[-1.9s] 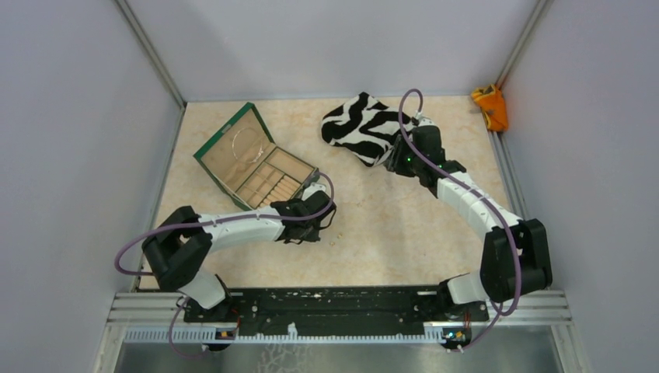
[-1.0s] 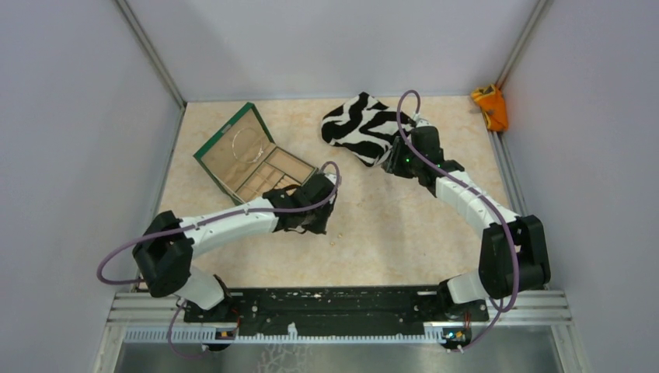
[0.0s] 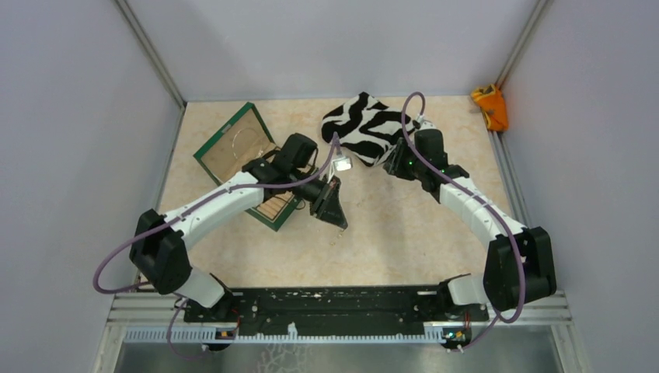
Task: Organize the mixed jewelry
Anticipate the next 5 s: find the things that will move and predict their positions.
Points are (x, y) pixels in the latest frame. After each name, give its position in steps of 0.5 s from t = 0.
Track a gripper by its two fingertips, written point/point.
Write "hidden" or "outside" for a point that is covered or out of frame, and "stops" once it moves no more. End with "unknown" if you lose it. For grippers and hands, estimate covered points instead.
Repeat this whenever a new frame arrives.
small gold ring: (341, 230) hidden hidden hidden hidden (266, 174) stops
robot's left gripper: (347, 225)/(347, 225) (299, 160)/(299, 160) (264, 165)/(264, 165) (267, 166)/(267, 166) (263, 166)/(267, 166) (285, 162)/(292, 163) (322, 222)/(332, 225) (328, 240)/(336, 243) (328, 242)/(332, 243) (332, 241)/(332, 241) (346, 235)/(346, 235)
robot's right gripper: (385, 166)/(392, 168) (385, 166)/(392, 168) (385, 167)/(392, 169) (385, 169)/(392, 171) (385, 170)/(392, 171) (375, 184)/(385, 185) (378, 202)/(391, 203) stops

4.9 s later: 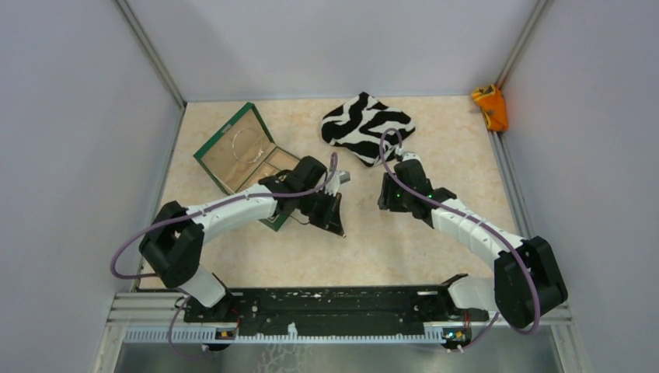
small gold ring: (344, 236) (341, 239) (340, 210) hidden hidden hidden hidden hidden (267, 174) stops
robot's left gripper: (344, 235)/(344, 235) (345, 239)/(345, 239) (343, 212)/(343, 212) (289, 171)/(289, 171) (262, 166)/(262, 166) (263, 168)/(263, 168) (260, 167)/(267, 166) (296, 177)/(304, 178) (336, 227)/(346, 231) (339, 235)/(345, 237) (338, 236)/(340, 236)

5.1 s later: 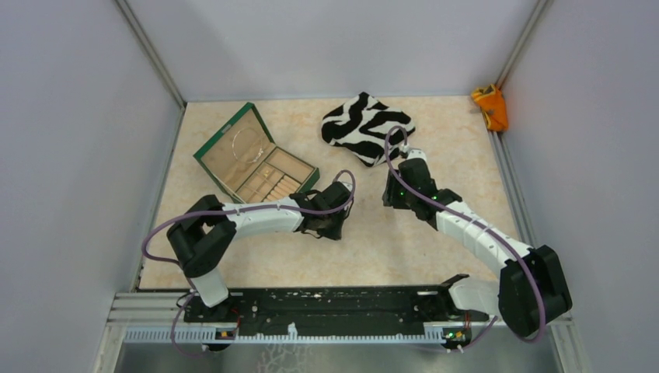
robot's left gripper: (338, 236)/(340, 237) (339, 234)/(339, 234) (316, 191)/(316, 191) (268, 172)/(268, 172) (264, 185)/(264, 185) (264, 185)/(267, 185) (326, 188)/(331, 189) (354, 195)/(359, 197) (358, 202)/(366, 205) stops
robot's right gripper: (385, 196)/(396, 197) (384, 196)/(396, 197) (384, 196)/(395, 197) (384, 196)/(395, 197) (384, 196)/(395, 197) (384, 196)/(395, 197) (387, 196)/(398, 197) (403, 190)/(414, 193) stops

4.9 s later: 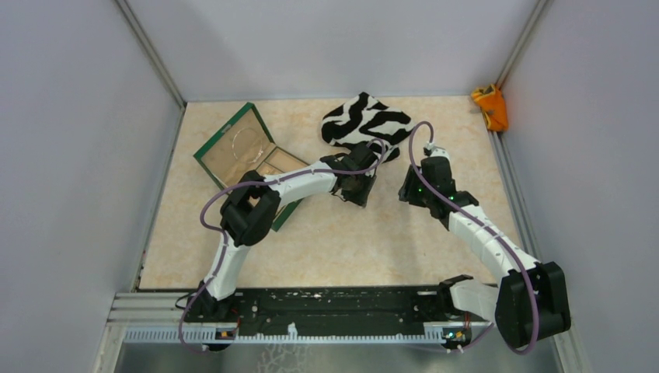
robot's left gripper: (361, 204)/(365, 206) (361, 204)/(364, 206) (357, 205)/(362, 207) (353, 206)/(355, 207) (353, 200)/(357, 202) (357, 210)/(361, 211) (357, 205)/(361, 207) (359, 203)/(362, 204) (359, 204)/(361, 205) (359, 202)/(359, 202) (315, 169)/(315, 169)

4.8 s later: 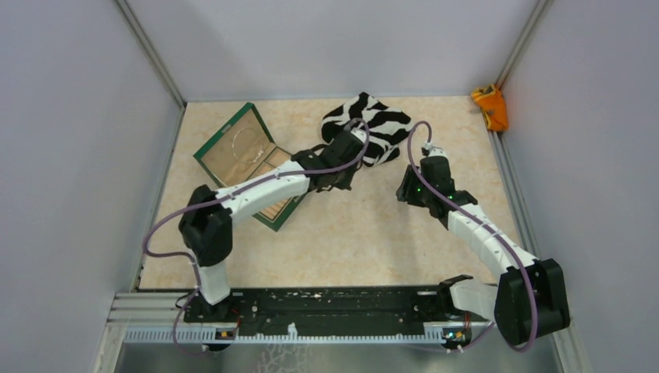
green jewelry box: (256, 167) (256, 167) (256, 167) (256, 167) (256, 167) (258, 167) (270, 180) (274, 184) stops
robot's left gripper: (345, 179)/(345, 179) (269, 180)/(269, 180) (267, 182)/(267, 182) (263, 180)/(267, 180) (238, 116)/(249, 114) (204, 125)/(213, 121) (249, 157)/(257, 154) (276, 177)/(283, 176) (277, 141)/(286, 141) (282, 177)/(291, 177) (261, 117)/(282, 118)
robot's right gripper: (398, 192)/(409, 194) (397, 192)/(408, 195) (395, 193)/(406, 195) (395, 193)/(406, 195) (395, 193)/(405, 195) (394, 193)/(404, 195) (392, 193)/(403, 195) (386, 190)/(396, 192) (385, 188)/(395, 190) (385, 188)/(396, 190) (392, 163)/(405, 165)

